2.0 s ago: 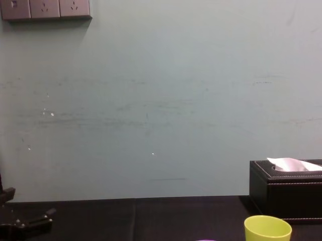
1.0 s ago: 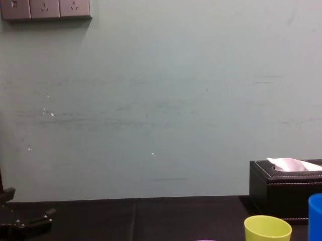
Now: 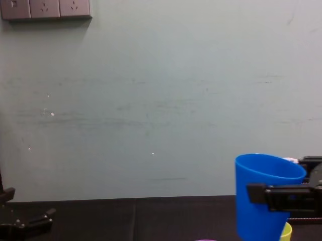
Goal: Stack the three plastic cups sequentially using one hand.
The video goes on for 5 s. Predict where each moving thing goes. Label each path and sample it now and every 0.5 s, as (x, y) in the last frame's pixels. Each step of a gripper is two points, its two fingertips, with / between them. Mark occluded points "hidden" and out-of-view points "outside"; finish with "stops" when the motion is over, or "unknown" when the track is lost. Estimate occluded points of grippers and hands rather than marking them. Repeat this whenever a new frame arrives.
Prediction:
blue plastic cup: (266, 194) (249, 199) (232, 203) (218, 207) (216, 210) (213, 213) (211, 216) (211, 218) (210, 225) (207, 237) (207, 237)
right gripper: (250, 193)/(281, 170) (232, 199)/(262, 176) (214, 205)/(243, 183) (199, 211)/(227, 189) (197, 217)/(225, 193) (195, 224)/(222, 198) (193, 231)/(221, 203) (192, 234)/(220, 206) (190, 236)/(223, 206) (189, 236)/(225, 205) (193, 229)/(229, 198)

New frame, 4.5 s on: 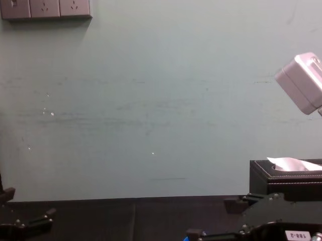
right gripper: (189, 236)/(225, 205) (193, 229)/(229, 198) (234, 217)/(270, 190) (267, 217)/(303, 194) (273, 227)/(306, 212) (279, 237)/(309, 230) (276, 240)/(308, 235) (269, 240)/(304, 233) (262, 240)/(299, 232) (252, 240)/(290, 231) (244, 240)/(281, 230)

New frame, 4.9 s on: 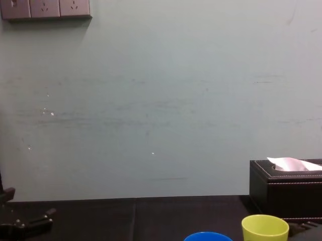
yellow-green plastic cup: (265, 229) (266, 229) (267, 229) (266, 229) (265, 229) (265, 229) (272, 219) (264, 200) (252, 180) (239, 179) (226, 191)
right gripper: (245, 240)/(281, 230) (244, 240)/(280, 231) (244, 240)/(279, 231) (245, 240)/(276, 232) (247, 240)/(274, 232) (247, 240)/(274, 232) (253, 229)/(281, 216) (245, 205)/(275, 190) (232, 179)/(265, 164) (219, 177)/(252, 161) (205, 192)/(238, 174)

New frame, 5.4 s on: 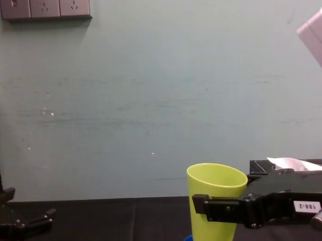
yellow-green plastic cup: (215, 201) (215, 205) (214, 208) (212, 212) (211, 215) (211, 215) (210, 229) (209, 233) stops
right gripper: (194, 203)/(226, 184) (194, 210)/(226, 191) (193, 217)/(225, 196) (192, 224)/(224, 202) (191, 230)/(223, 208) (191, 230)/(223, 207) (188, 232)/(227, 205) (197, 220)/(237, 194) (224, 209)/(263, 183) (265, 218)/(303, 189) (284, 232)/(320, 203)

